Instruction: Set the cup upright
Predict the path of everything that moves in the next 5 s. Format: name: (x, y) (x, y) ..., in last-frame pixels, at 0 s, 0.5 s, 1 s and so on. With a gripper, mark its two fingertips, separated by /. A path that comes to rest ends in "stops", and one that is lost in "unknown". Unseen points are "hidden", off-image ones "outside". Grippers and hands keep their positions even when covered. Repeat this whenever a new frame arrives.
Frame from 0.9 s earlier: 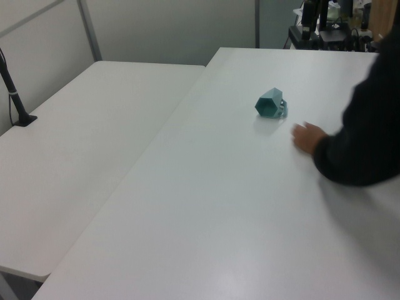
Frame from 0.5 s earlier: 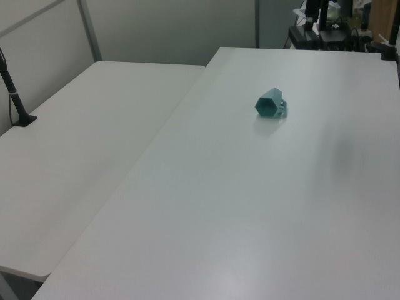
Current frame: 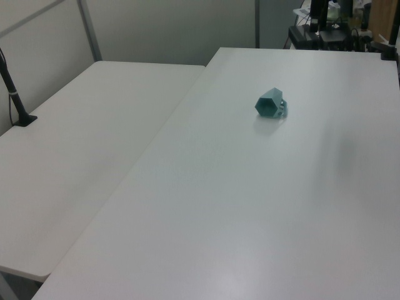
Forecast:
gripper: (317, 22)/(313, 30) (292, 39)/(286, 53) (287, 54)/(283, 74) (275, 73)/(268, 96) (272, 85)/(265, 109) (271, 83)/(265, 107) (267, 79)/(262, 103) (268, 85)/(264, 110) (271, 87)/(268, 105) (272, 90)/(272, 94) (272, 90)/(271, 92)

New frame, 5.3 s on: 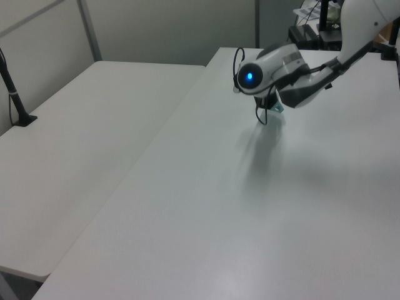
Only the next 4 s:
teal hexagonal cup: (268, 98) (264, 99) (267, 108) (272, 124) (274, 133) stops
gripper: (271, 88)/(271, 90) (270, 92)/(269, 94) (274, 95)/(273, 96) (276, 122)/(275, 124) (278, 130)/(277, 132) (283, 121)/(271, 132) (286, 84)/(271, 95) (295, 46)/(281, 55) (314, 29)/(304, 39)

